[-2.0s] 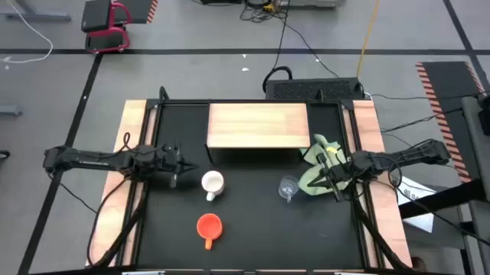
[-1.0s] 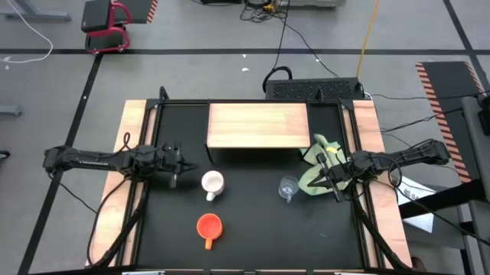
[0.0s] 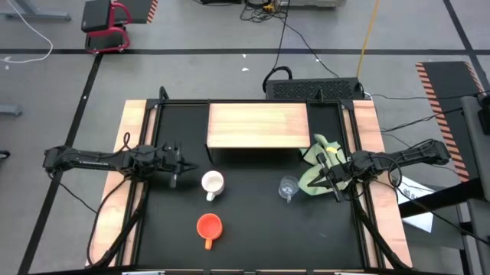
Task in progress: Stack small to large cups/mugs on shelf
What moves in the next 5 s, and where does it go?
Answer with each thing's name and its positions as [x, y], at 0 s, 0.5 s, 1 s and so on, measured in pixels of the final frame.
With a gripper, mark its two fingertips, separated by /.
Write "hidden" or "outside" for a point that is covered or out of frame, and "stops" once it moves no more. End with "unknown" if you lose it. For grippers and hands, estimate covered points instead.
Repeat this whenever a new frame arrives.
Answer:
left gripper: [198, 167]/[198, 165] [198, 167]/[198, 165] [198, 167]/[198, 165] [198, 167]/[198, 165] [198, 167]/[198, 165] [199, 162]/[199, 160] [198, 162]/[198, 160] [200, 164]/[200, 163] [203, 167]/[203, 165] [207, 172]/[209, 168] [212, 179]/[216, 170]

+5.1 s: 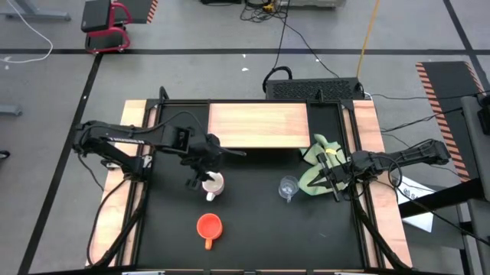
white patterned mug: [213, 184] [213, 184] [213, 184] [213, 184] [213, 184] [212, 187] [217, 185] [216, 176] [213, 175] [214, 174] [218, 163]
left gripper: [214, 180]/[217, 171] [214, 182]/[219, 171] [214, 178]/[218, 168] [215, 178]/[219, 168] [216, 178]/[219, 169] [214, 178]/[215, 175] [218, 175]/[219, 172] [214, 165]/[215, 162] [210, 163]/[210, 160] [208, 162]/[208, 159] [208, 152]/[209, 150]

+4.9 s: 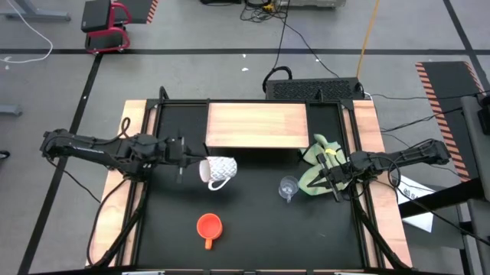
white patterned mug: [218, 170] [219, 142] [212, 117] [220, 118] [220, 112] [220, 115] [217, 118] [216, 123] stops
left gripper: [209, 159]/[210, 157] [207, 133]/[207, 131] [201, 108]/[201, 105] [215, 105]/[215, 102] [219, 99]/[220, 96] [221, 102]/[222, 99] [219, 105]/[220, 102] [219, 112]/[220, 108] stops

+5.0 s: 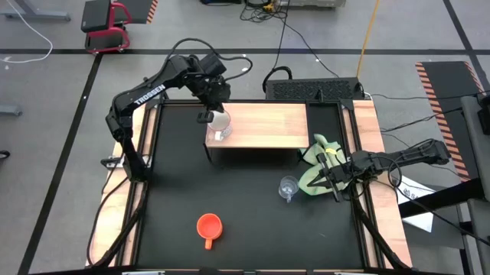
left gripper: [223, 112]/[224, 109] [224, 112]/[225, 108] [223, 113]/[227, 107] [218, 111]/[223, 104] [211, 106]/[215, 101] [203, 106]/[206, 101] [197, 121]/[198, 118] [193, 135]/[193, 133] [190, 145]/[190, 144] [190, 159]/[190, 158] [191, 174]/[191, 172]

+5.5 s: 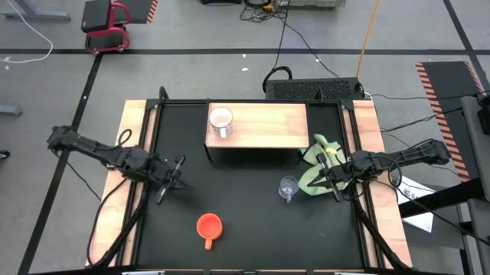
left gripper: [191, 189]/[192, 187] [183, 196]/[184, 195] [196, 205]/[197, 203] [201, 211]/[202, 209] [206, 218]/[207, 215] [210, 220]/[212, 216] [209, 222]/[214, 213] stops

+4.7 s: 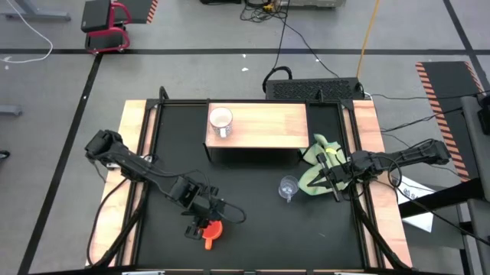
orange mug: [209, 228] [209, 228] [209, 228] [209, 228] [209, 228] [209, 228] [209, 228] [206, 228] [205, 227] [204, 219] [201, 209]
left gripper: [210, 224]/[216, 212] [211, 225]/[217, 213] [211, 226]/[217, 215] [210, 226]/[216, 215] [208, 225]/[214, 213] [206, 224]/[212, 212] [205, 223]/[211, 212] [205, 220]/[209, 214] [207, 217]/[208, 214] [207, 208]/[208, 205] [204, 197]/[206, 194]

